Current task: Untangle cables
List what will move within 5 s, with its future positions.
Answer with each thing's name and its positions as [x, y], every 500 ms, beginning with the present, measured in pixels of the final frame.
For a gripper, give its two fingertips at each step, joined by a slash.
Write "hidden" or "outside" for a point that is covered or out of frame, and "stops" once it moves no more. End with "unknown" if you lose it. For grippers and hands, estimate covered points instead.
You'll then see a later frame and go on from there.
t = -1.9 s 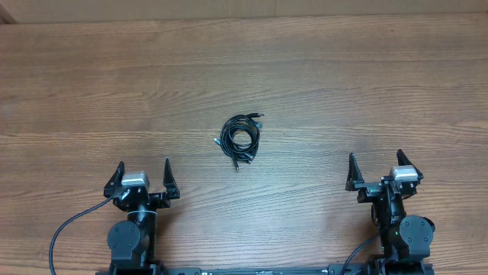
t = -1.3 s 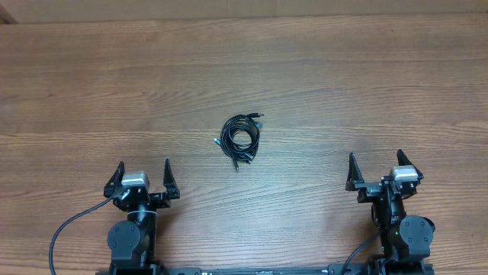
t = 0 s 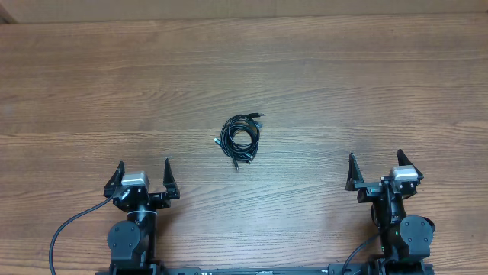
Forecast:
robot's left gripper: [124, 163]/[165, 159] [124, 163]/[165, 159] [147, 149]/[184, 159] [139, 137]/[184, 151] [182, 140]/[212, 138] [196, 146]/[224, 136] [212, 142]/[241, 133] [218, 149]/[231, 144] [226, 140]/[237, 136] [224, 135]/[232, 132] [230, 133]/[230, 133]
robot's right gripper: [353, 154]/[396, 151] [353, 154]/[396, 151] [353, 154]/[396, 151] [353, 154]/[396, 151] [334, 162]/[371, 149] [336, 189]/[368, 157] [330, 172]/[351, 164] [314, 160]/[328, 169] [285, 165]/[304, 171] stops

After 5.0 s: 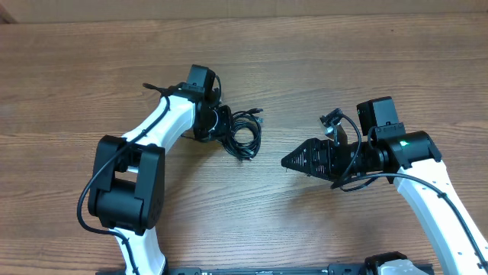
short black cable: [241, 134] [227, 126] [236, 132] [236, 132] [237, 126] [244, 111] [257, 102] [260, 108] [258, 114] [255, 121] [263, 117]
long black cable: [242, 134] [226, 128] [235, 133] [235, 133] [237, 127] [244, 112] [257, 103] [260, 108] [257, 115] [254, 122] [262, 118]
robot's left gripper: [230, 133]/[230, 133] [242, 105]/[242, 105] [228, 105]/[233, 104] [209, 120]/[240, 116] [213, 129]/[215, 129] [231, 103]/[232, 103] [243, 102]/[243, 102] [245, 106]/[245, 106] [243, 107]/[243, 107] [218, 108]/[225, 107] [207, 109]/[227, 106]
robot's right gripper: [284, 164]/[305, 170] [284, 162]/[306, 170] [283, 156]/[305, 168] [287, 162]/[310, 175] [290, 163]/[315, 176] [289, 159]/[315, 171] [278, 129]/[293, 140] [279, 118]/[285, 127] [270, 123]/[270, 123] [261, 131]/[261, 131] [277, 124]/[277, 124]

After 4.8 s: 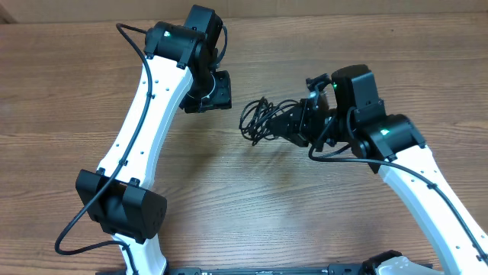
short black cable: [264, 119] [261, 113] [258, 106] [251, 118] [242, 133] [248, 155] [243, 164] [238, 164] stops
long black cable: [263, 120] [260, 114] [257, 108] [249, 120] [241, 135] [248, 157] [243, 168] [238, 170] stops
robot's left gripper: [206, 109]/[227, 106] [229, 111]/[249, 107] [227, 113]/[250, 110] [223, 114]/[250, 110] [219, 115]/[251, 110] [212, 114]/[247, 108] [210, 116]/[246, 110] [214, 137]/[246, 133] [233, 153]/[261, 141] [243, 146]/[262, 132] [250, 147]/[260, 138]
robot's right gripper: [270, 127]/[270, 127] [262, 110]/[262, 110] [264, 108]/[264, 108] [262, 112]/[262, 112] [256, 112]/[256, 112] [246, 117]/[250, 122] [242, 95]/[257, 113] [299, 108]/[320, 136] [314, 111]/[341, 137] stops

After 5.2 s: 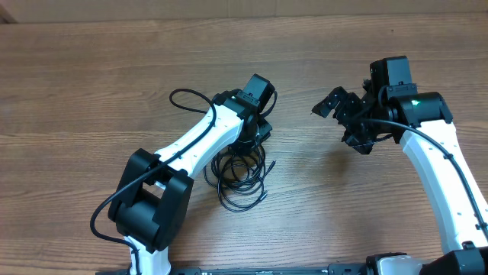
short black cable: [238, 164] [239, 166] [258, 128] [274, 113] [245, 107] [230, 116] [232, 115] [228, 118] [222, 123] [216, 127] [211, 133]
long black cable: [238, 170] [238, 170] [254, 144] [275, 147] [247, 158] [224, 168] [226, 158] [230, 155] [234, 155] stops
robot's left gripper: [249, 146]/[258, 138] [252, 136]/[252, 136] [285, 66]/[285, 66] [278, 22]/[279, 22] outside outside outside outside [231, 33]/[231, 33] [174, 59]/[174, 59] [176, 63]/[177, 63]

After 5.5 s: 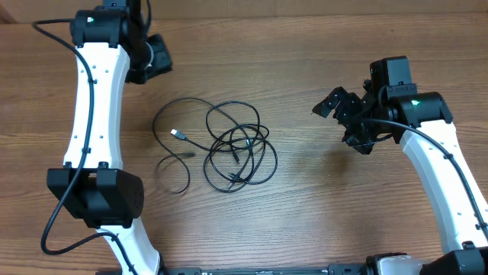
short black cable: [206, 139] [206, 141] [206, 141] [206, 141] [206, 140] [206, 139] [212, 115] [218, 81] [229, 38] [191, 35] [155, 66]
long black cable: [236, 155] [236, 155] [236, 155] [236, 155] [236, 154] [236, 154] [247, 134] [254, 124] [259, 118] stops
robot's left gripper: [156, 74]/[170, 68] [210, 98]/[224, 94] [218, 108]/[231, 104] [218, 111]/[229, 106] [217, 108]/[223, 106] [218, 109]/[218, 109] [235, 51]/[235, 51] [228, 26]/[229, 26] outside outside outside

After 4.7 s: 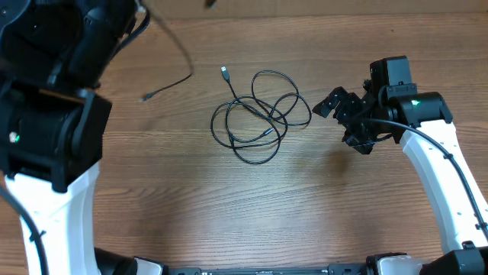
short black cable: [175, 34] [146, 80] [136, 97] [142, 105] [139, 105] stops
robot's left gripper: outside outside [116, 57]/[116, 57] [132, 83]/[133, 82] [122, 89]/[151, 76] [69, 89]/[98, 62] [43, 94]/[67, 62] [64, 115]/[91, 88] [59, 102]/[85, 72] [74, 104]/[95, 73] [82, 98]/[104, 73]

